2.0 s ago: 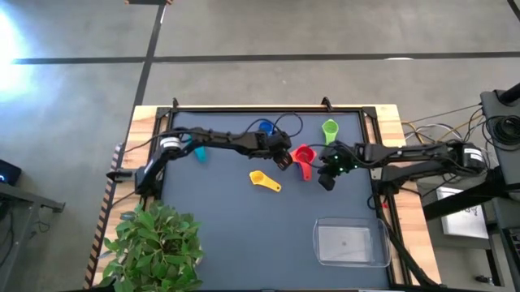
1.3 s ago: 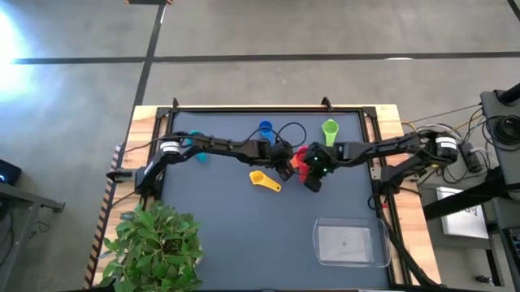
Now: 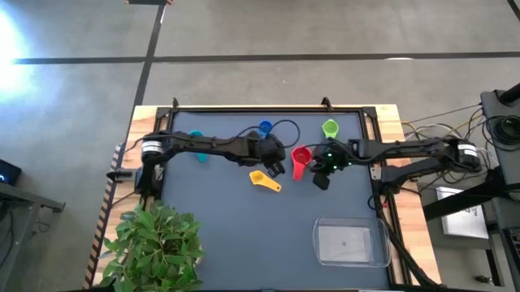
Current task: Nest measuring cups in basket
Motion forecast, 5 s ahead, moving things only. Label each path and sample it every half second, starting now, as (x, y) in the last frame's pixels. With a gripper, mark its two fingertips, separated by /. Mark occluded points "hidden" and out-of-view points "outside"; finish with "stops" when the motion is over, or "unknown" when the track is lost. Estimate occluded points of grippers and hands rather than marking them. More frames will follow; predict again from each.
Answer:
teal measuring cup: (197, 144) (197, 144) (197, 144) (197, 144) (197, 144) (197, 144) (197, 144) (198, 143) (205, 138) (229, 136) (269, 144)
robot's left gripper: (269, 150)/(273, 155) (234, 148)/(239, 152) (206, 145)/(212, 148) (198, 150)/(205, 151) (197, 150)/(208, 151) (196, 151)/(210, 151) (194, 152)/(207, 151) (198, 151)/(205, 150) (200, 148)/(206, 148) (224, 141)/(231, 142) (264, 151)/(270, 154)
robot's right gripper: (311, 170)/(311, 170) (314, 164)/(314, 164) (313, 163)/(313, 163) (313, 165)/(313, 165) (313, 164)/(313, 164) (313, 164)/(313, 164) (312, 164)/(312, 164) (312, 164)/(312, 164) (312, 164)/(312, 164) (312, 162)/(312, 162) (314, 153)/(314, 153)

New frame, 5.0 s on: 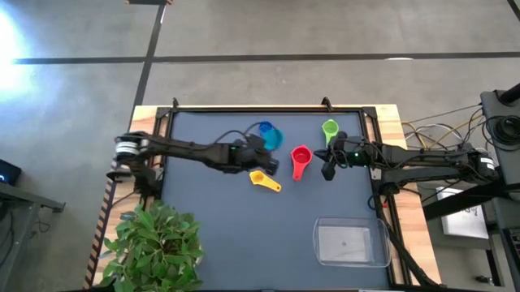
teal measuring cup: (269, 144) (301, 153) (299, 155) stops
robot's left gripper: (264, 151)/(270, 154) (293, 159)/(298, 163) (290, 161)/(296, 165) (287, 158)/(296, 165) (272, 145)/(282, 153) (265, 145)/(275, 153) (256, 142)/(264, 149) (250, 145)/(256, 154) (248, 142)/(255, 152) (255, 136)/(262, 144) (257, 141)/(264, 149)
robot's right gripper: (314, 153)/(314, 153) (321, 146)/(321, 146) (326, 145)/(326, 145) (326, 145)/(326, 145) (326, 146)/(326, 145) (326, 146)/(327, 146) (328, 144)/(328, 144) (330, 143)/(330, 143) (327, 140)/(327, 140) (327, 140)/(334, 136) (326, 137)/(336, 135)

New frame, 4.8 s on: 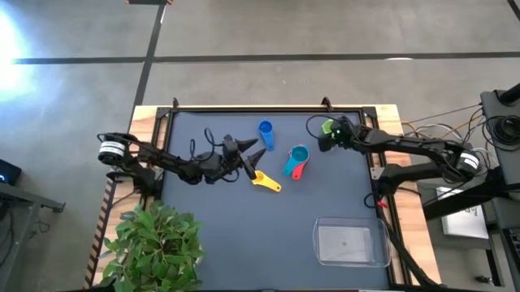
green measuring cup: (330, 132) (329, 132) (327, 132) (322, 133) (325, 146) (332, 155) (319, 152) (323, 152) (325, 152) (324, 151) (313, 148)
robot's right gripper: (326, 136)/(336, 133) (325, 140)/(335, 138) (325, 140)/(332, 139) (321, 140)/(326, 139) (314, 145)/(316, 145) (319, 146)/(320, 145) (332, 141)/(333, 140) (332, 147)/(335, 143) (327, 142)/(332, 137) (329, 140)/(329, 140) (325, 137)/(325, 137)

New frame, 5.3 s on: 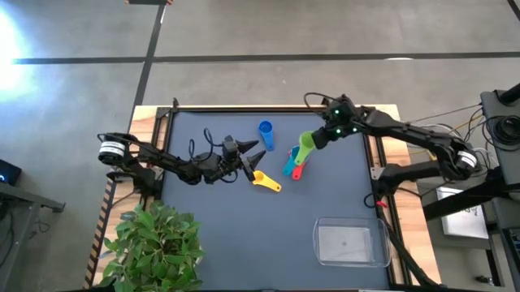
green measuring cup: (305, 146) (299, 154) (299, 159) stops
blue measuring cup: (266, 134) (266, 134) (266, 134) (266, 134) (266, 134) (266, 134) (266, 134) (266, 134) (267, 134) (272, 135) (286, 141)
robot's left gripper: (259, 142)/(265, 151) (259, 142)/(265, 151) (259, 142)/(265, 151) (258, 143)/(264, 152) (237, 139)/(244, 146) stops
robot's right gripper: (314, 137)/(314, 137) (307, 145)/(308, 144) (303, 138)/(306, 135) (281, 125)/(286, 121) (269, 124)/(274, 120) (268, 125)/(273, 121) (276, 122)/(276, 121) (273, 120)/(273, 120) (269, 123)/(272, 120) (274, 124)/(274, 123) (292, 123)/(292, 123)

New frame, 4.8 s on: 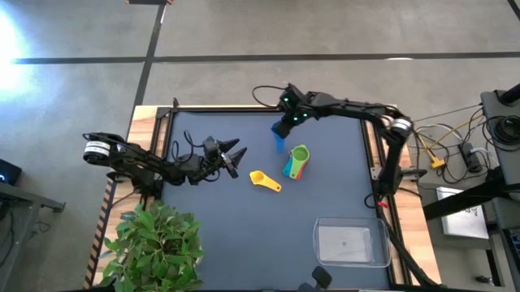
blue measuring cup: (279, 135) (297, 148) (301, 157) stops
yellow measuring cup: (264, 180) (264, 180) (264, 180) (264, 180) (264, 180) (264, 180) (265, 179) (272, 171) (279, 164) (285, 160) (291, 161)
robot's right gripper: (284, 123)/(284, 123) (304, 137)/(304, 137) (308, 145)/(308, 145) (302, 140)/(304, 138) (277, 154)/(278, 149) (265, 171)/(267, 162) (258, 172)/(261, 162) (258, 171)/(259, 167) (264, 160)/(264, 160) (297, 143)/(297, 143) (308, 143)/(308, 143)

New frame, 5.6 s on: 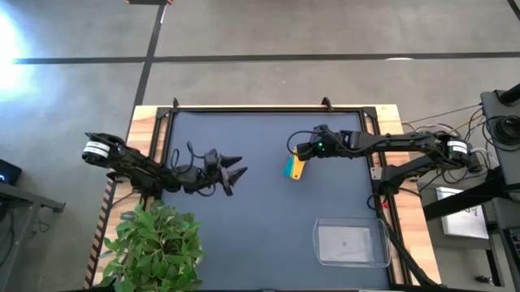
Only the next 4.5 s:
robot's left gripper: (242, 158)/(247, 167) (243, 163)/(247, 172) (243, 163)/(247, 173) (243, 164)/(247, 173) (244, 164)/(248, 173) (244, 164)/(248, 173) (244, 165)/(248, 175) (253, 173)/(258, 182) (278, 167)/(287, 178) (286, 157)/(300, 170)
robot's right gripper: (305, 149)/(308, 148) (295, 158)/(303, 155) (292, 162)/(304, 158) (286, 163)/(298, 160) (294, 161)/(309, 159) (284, 166)/(300, 163) (288, 160)/(306, 158) (294, 153)/(311, 147) (320, 150)/(335, 142) (332, 146)/(345, 135)

